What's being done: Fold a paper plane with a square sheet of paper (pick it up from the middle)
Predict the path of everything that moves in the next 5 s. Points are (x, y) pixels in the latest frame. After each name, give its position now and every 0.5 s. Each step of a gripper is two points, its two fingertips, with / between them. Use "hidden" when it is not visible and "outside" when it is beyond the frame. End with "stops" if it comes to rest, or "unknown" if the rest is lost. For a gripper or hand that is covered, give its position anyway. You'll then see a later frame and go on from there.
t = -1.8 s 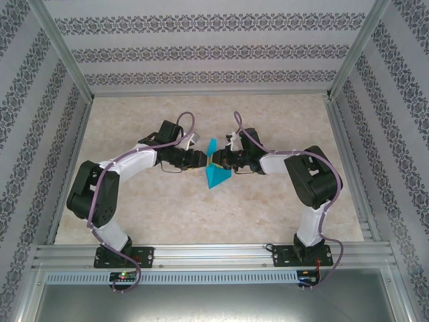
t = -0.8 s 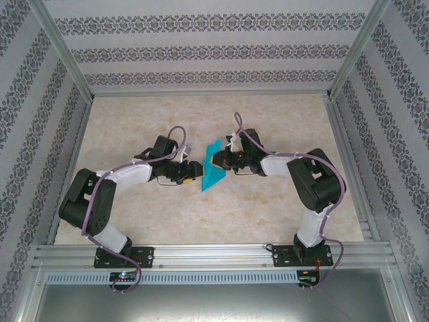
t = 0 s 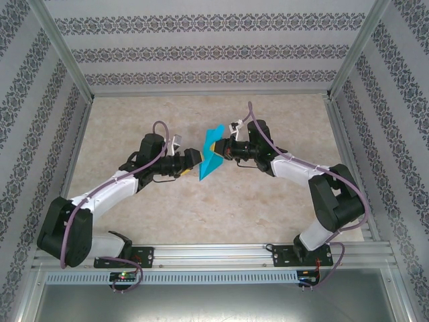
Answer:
turquoise folded paper: (212, 151) (212, 148) (215, 151) (215, 152) (214, 151) (195, 144) (198, 157) (209, 176) (214, 184) stops
robot's left gripper: (193, 167)/(204, 160) (202, 166)/(211, 159) (207, 161)/(211, 157) (206, 161)/(209, 159) (207, 160)/(208, 160) (192, 154)/(193, 154) (185, 162)/(185, 162) (206, 189)/(207, 191) (213, 191)/(221, 205) (196, 177)/(211, 186) (179, 180)/(193, 178)
robot's right gripper: (211, 149)/(211, 149) (210, 146)/(210, 146) (211, 146)/(211, 147) (212, 147)/(213, 148) (212, 147)/(214, 149) (233, 146)/(242, 151) (248, 150)/(260, 157) (254, 153)/(266, 161) (254, 159)/(265, 167) (244, 169)/(252, 174) (210, 180)/(214, 181)

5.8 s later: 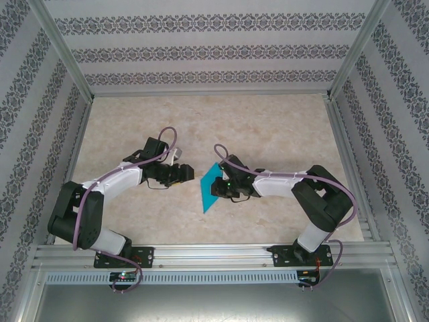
turquoise folded paper: (214, 184) (214, 184) (214, 184) (215, 184) (216, 185) (216, 186) (217, 186) (218, 188) (219, 188) (221, 188) (225, 188)
robot's left gripper: (183, 181)/(195, 178) (194, 184)/(204, 181) (200, 187)/(208, 184) (205, 181)/(209, 179) (207, 184)/(208, 184) (206, 187)/(206, 187) (204, 185)/(209, 185) (207, 188)/(208, 188) (211, 192)/(211, 192) (214, 190)/(214, 190) (216, 188)/(216, 188)

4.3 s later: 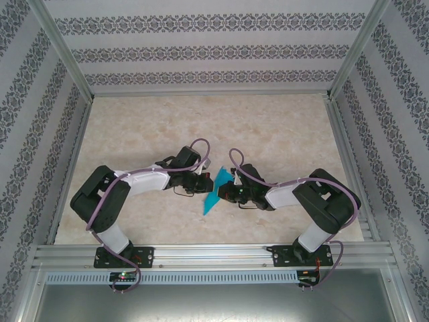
turquoise folded paper: (219, 188) (224, 188) (226, 188) (228, 187) (229, 188) (230, 188) stops
robot's left gripper: (213, 190)/(214, 190) (216, 188)/(216, 188) (216, 188)/(216, 188) (216, 188)/(216, 188) (222, 188)/(222, 188) (227, 189)/(228, 189) (230, 190)/(231, 189) (232, 191)/(232, 191) stops
robot's right gripper: (217, 194)/(218, 194) (218, 193)/(219, 193) (225, 195)/(226, 195) (229, 201)/(230, 201) (229, 199)/(230, 200) (229, 199)/(230, 199) (229, 198)/(230, 199) (230, 198)/(230, 198) (235, 196)/(236, 196) (241, 184)/(244, 187) (235, 183)/(239, 186)

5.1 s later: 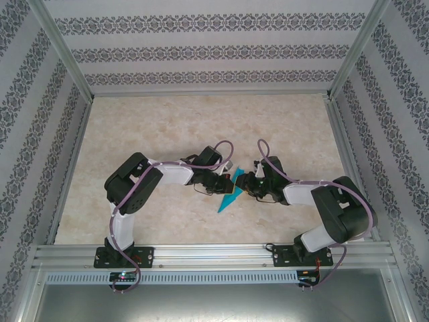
turquoise folded paper: (233, 189) (233, 189) (233, 189) (233, 190) (233, 193) (233, 192) (235, 196) (238, 199) (239, 201) stops
robot's left gripper: (233, 192)/(234, 192) (233, 191)/(234, 191) (223, 193)/(228, 193) (221, 204)/(226, 205) (220, 209)/(225, 211) (220, 210)/(223, 211) (220, 210)/(222, 211) (220, 209)/(223, 211) (220, 209)/(224, 212) (221, 206)/(226, 208) (225, 202)/(227, 203)
robot's right gripper: (235, 183)/(239, 186) (236, 185)/(237, 185) (236, 185)/(236, 185) (236, 185)/(236, 185) (235, 187)/(235, 187) (234, 186)/(234, 186) (238, 190)/(238, 190) (240, 198)/(240, 198) (241, 202)/(241, 202) stops

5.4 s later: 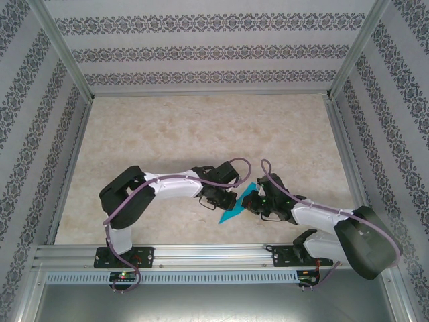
turquoise folded paper: (241, 203) (242, 204) (244, 205) (244, 205) (245, 205) (244, 205) (244, 205) (244, 205) (240, 202) (235, 194) (235, 195)
robot's left gripper: (230, 206)/(232, 207) (233, 209)/(234, 210) (234, 210)/(236, 210) (234, 210)/(236, 210) (234, 209)/(236, 210) (234, 209)/(237, 210) (231, 205)/(237, 208) (228, 215)/(235, 219) (226, 215)/(231, 218) (214, 205)/(219, 208) (213, 204)/(218, 207)
robot's right gripper: (243, 204)/(243, 204) (243, 204)/(245, 206) (244, 206)/(250, 210) (245, 208)/(248, 210) (245, 207)/(249, 209) (244, 205)/(246, 206) (246, 206)/(246, 207) (245, 207)/(245, 207) (242, 206)/(242, 206) (232, 194)/(232, 194) (232, 197)/(232, 197)

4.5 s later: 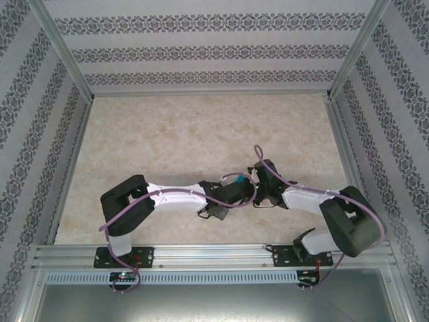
turquoise folded paper: (235, 194) (235, 195) (234, 198) (233, 201) (233, 202) stops
robot's left gripper: (214, 205)/(219, 208) (213, 204)/(218, 207) (212, 203)/(217, 207) (211, 203)/(219, 209) (213, 205)/(222, 212) (215, 205)/(223, 213) (217, 207)/(223, 212) (217, 207)/(223, 212) (216, 207)/(223, 213) (214, 203)/(223, 210) (221, 198)/(225, 201)
robot's right gripper: (232, 194)/(232, 194) (232, 197)/(232, 197) (234, 198)/(234, 198) (237, 204)/(237, 204) (237, 204)/(237, 204) (237, 204)/(237, 204) (237, 202)/(237, 202) (239, 208)/(239, 208) stops

